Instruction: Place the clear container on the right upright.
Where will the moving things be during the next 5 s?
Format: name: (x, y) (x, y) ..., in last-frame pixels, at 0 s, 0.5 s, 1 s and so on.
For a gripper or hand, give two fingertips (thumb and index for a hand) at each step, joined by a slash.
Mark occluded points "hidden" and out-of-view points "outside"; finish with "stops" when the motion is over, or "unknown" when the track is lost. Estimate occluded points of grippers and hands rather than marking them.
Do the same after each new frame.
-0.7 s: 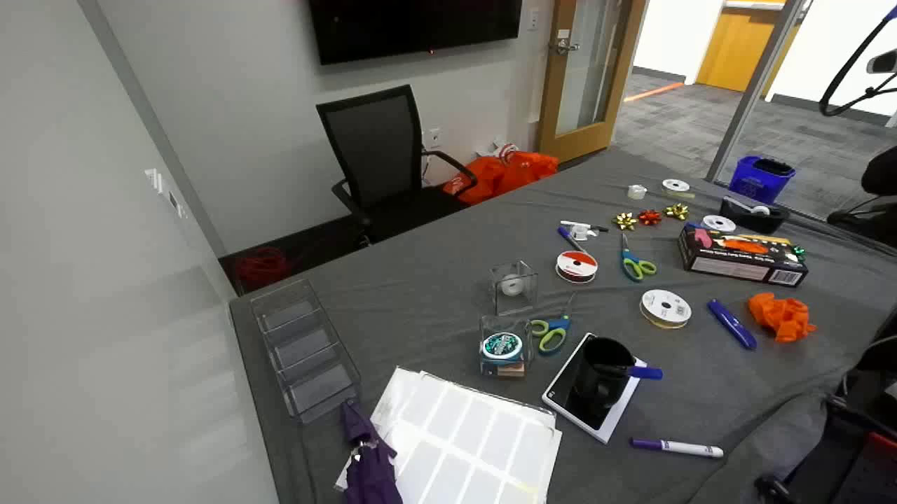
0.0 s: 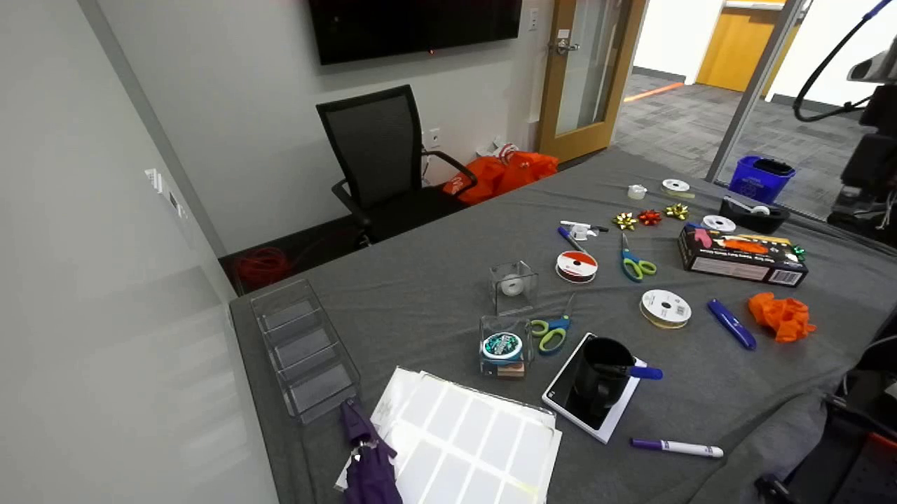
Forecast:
black robot gripper: (828, 220)/(869, 235) (728, 203)/(768, 224) (637, 188)/(678, 214) (608, 189)/(648, 219) (577, 200)/(613, 234) (554, 228)/(590, 259) (538, 239)/(569, 271) (525, 243)/(553, 277) (520, 253)/(544, 281) (520, 265)/(537, 283) (521, 264)/(531, 272)
human hand: outside outside (846, 179)/(830, 192) outside (866, 182)/(848, 197) (847, 185)/(831, 196) (835, 195)/(818, 204) (826, 204)/(807, 211) outside outside outside

